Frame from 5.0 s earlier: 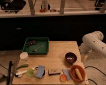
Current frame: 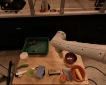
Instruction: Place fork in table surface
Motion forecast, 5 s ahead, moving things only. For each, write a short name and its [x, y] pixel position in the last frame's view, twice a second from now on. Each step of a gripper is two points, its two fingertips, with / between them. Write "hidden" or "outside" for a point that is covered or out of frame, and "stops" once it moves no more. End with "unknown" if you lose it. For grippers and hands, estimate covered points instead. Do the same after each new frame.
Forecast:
robot's right gripper: [61, 58]/[56, 47] [60, 57]/[55, 47] [59, 56]/[54, 46] [58, 55]/[54, 45] [57, 54]/[53, 44] [56, 53]/[52, 43] [55, 52]/[51, 42] [54, 51]/[50, 42] [53, 51]/[49, 41] [53, 50]/[48, 41] [52, 50]/[47, 41]

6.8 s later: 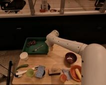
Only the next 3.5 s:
robot's right gripper: [51, 51]/[46, 43] [47, 48]/[42, 40] [44, 47]/[38, 40] [42, 48]/[36, 41] [42, 49]/[35, 43] [41, 50]/[36, 44] [41, 51]/[35, 45] [40, 52]/[35, 47]

